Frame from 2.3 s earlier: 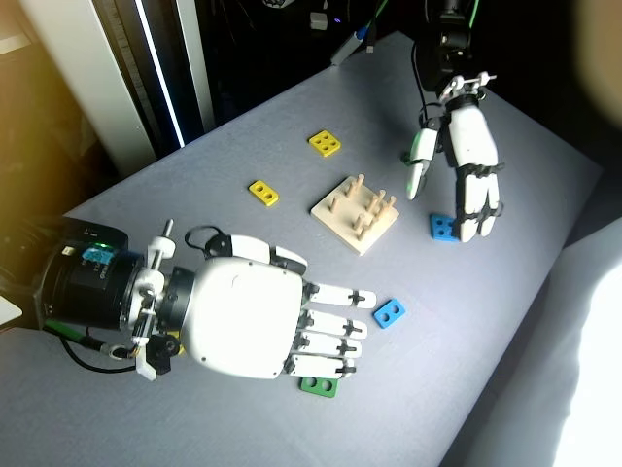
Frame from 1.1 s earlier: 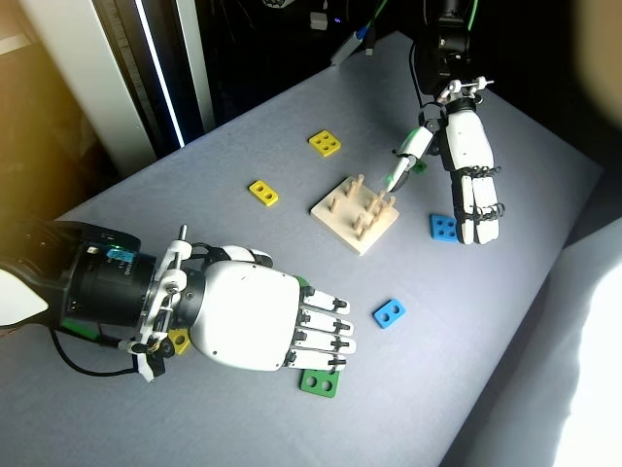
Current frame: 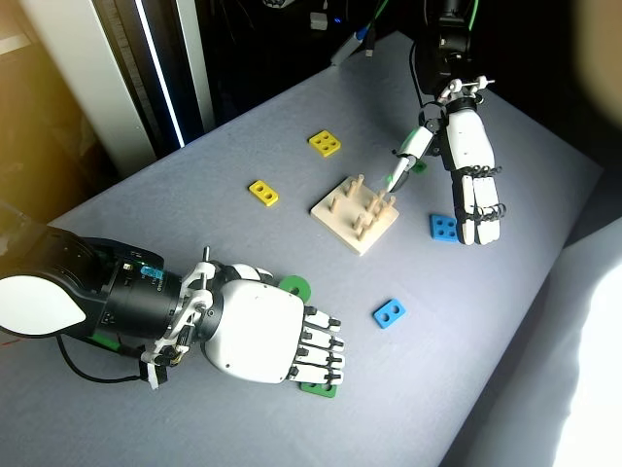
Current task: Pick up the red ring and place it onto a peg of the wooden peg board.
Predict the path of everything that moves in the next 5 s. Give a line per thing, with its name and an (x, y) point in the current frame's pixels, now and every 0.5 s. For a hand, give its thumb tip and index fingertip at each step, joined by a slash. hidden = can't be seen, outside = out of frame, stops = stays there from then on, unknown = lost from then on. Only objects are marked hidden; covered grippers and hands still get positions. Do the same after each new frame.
left robot hand: (278, 285)/(338, 327) (279, 286)/(332, 324) (280, 287)/(331, 322) (279, 286)/(327, 315) (279, 285)/(320, 306) (277, 287)/(313, 302) (276, 287)/(310, 302) (276, 286)/(309, 300) (278, 281)/(311, 293) (285, 267)/(318, 278) (298, 243)/(331, 251)

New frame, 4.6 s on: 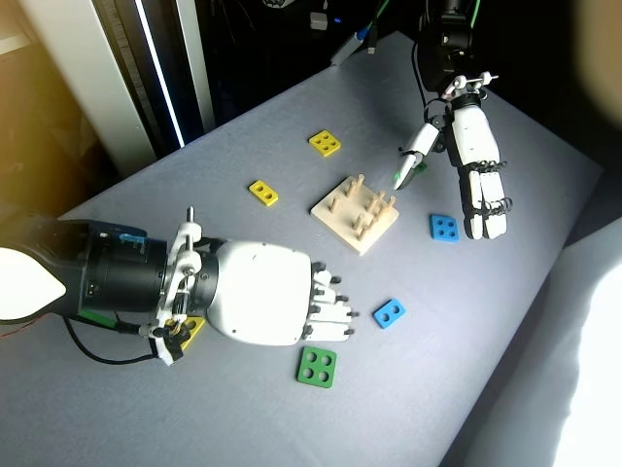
left robot hand: (286, 265)/(320, 274) (301, 237)/(334, 245) (316, 213)/(348, 218) (327, 194)/(357, 196) (326, 184)/(357, 184) (325, 179)/(356, 177) (334, 173)/(364, 170) (334, 170)/(365, 166) (334, 172)/(366, 168) (333, 176)/(365, 171) (331, 182)/(364, 177)
right robot hand: (396, 190)/(476, 238) (396, 189)/(477, 238) (400, 191)/(483, 240) (407, 194)/(490, 243) (411, 196)/(496, 244) (413, 198)/(500, 246) stops

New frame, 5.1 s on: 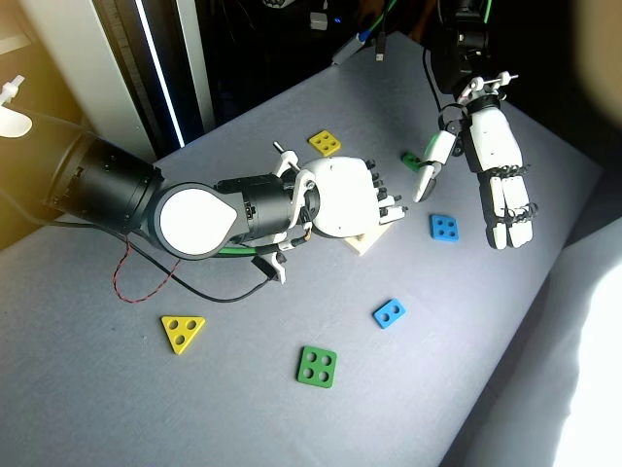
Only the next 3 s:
left robot hand: (330, 183)/(364, 178) (330, 186)/(364, 181) (329, 188)/(363, 184) (328, 187)/(370, 184) (326, 183)/(386, 182) (296, 195)/(390, 222) (295, 178)/(404, 232)
right robot hand: (415, 201)/(500, 249) (416, 202)/(501, 249) (417, 202)/(501, 249) (417, 202)/(501, 248) (419, 200)/(503, 245) (422, 188)/(511, 230) (421, 157)/(525, 190)

